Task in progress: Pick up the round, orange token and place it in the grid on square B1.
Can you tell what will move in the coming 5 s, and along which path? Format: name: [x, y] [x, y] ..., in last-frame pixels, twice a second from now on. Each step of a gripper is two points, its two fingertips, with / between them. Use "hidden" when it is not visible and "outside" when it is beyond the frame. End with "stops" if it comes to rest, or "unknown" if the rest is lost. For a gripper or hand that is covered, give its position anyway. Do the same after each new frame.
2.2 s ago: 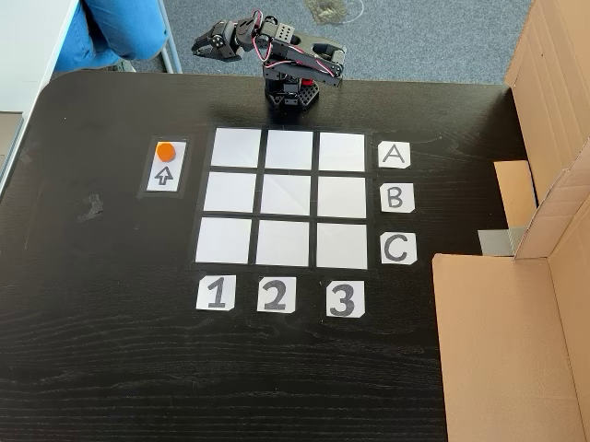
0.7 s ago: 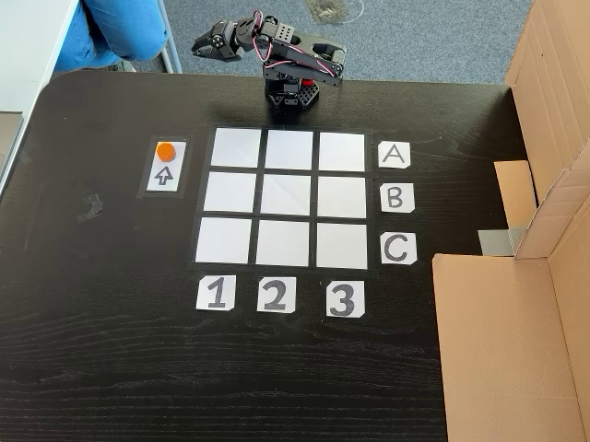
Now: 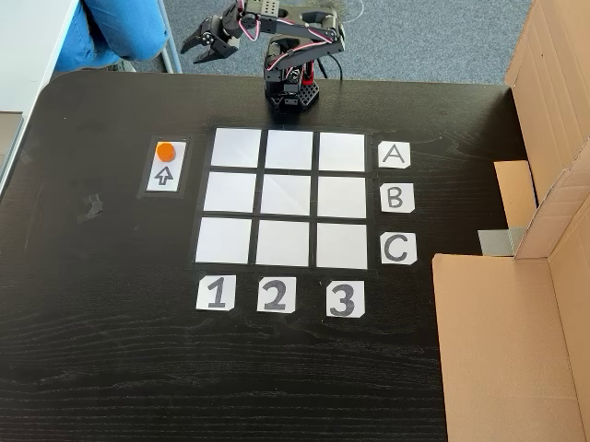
round orange token: [165, 152] [165, 152] [165, 152] [165, 152] [165, 152] [165, 152] [165, 152] [165, 152] [168, 149] [167, 138] [165, 119]
gripper: [191, 63]/[192, 57] [194, 85]/[184, 48] [188, 99]/[173, 60] [187, 109]/[173, 69] [190, 126]/[172, 84] [192, 135]/[168, 96] [189, 140]/[159, 104] [182, 145]/[152, 109] [184, 151]/[178, 145] [179, 145]/[173, 139] [170, 123]/[162, 117]

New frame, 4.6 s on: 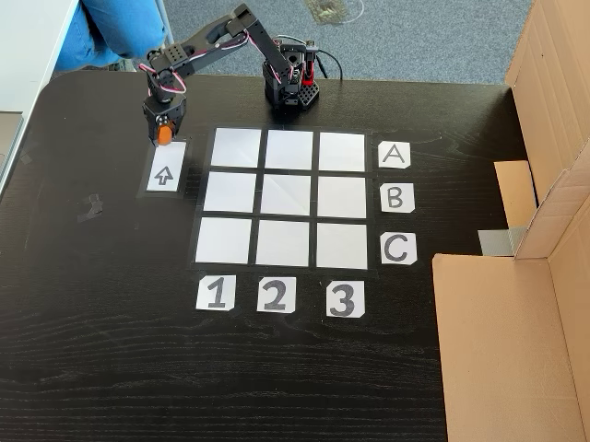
round orange token: [164, 134] [165, 115] [186, 124] [211, 142] [219, 162] [223, 172] [228, 181] stops
gripper: [175, 141]/[168, 135] [176, 121]/[167, 116] [199, 125]/[188, 122] [224, 142]/[213, 141] [232, 160]/[221, 160] [237, 174]/[227, 175] [242, 178]/[231, 179] [243, 176]/[206, 180] [244, 163]/[188, 166] [202, 115]/[138, 83] [150, 5]/outside

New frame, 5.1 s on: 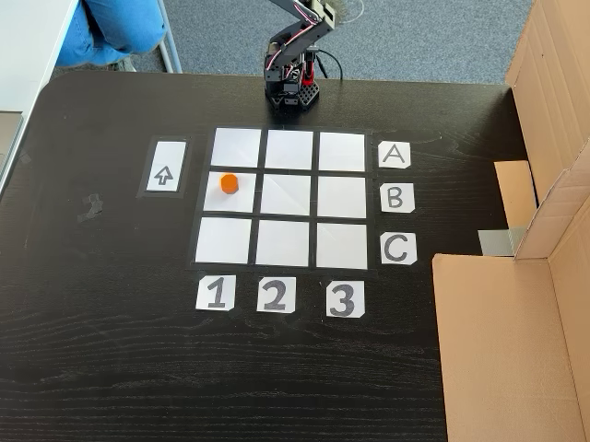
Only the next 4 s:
gripper: outside [176, 16]/[176, 15] [190, 57]/[191, 56] stops

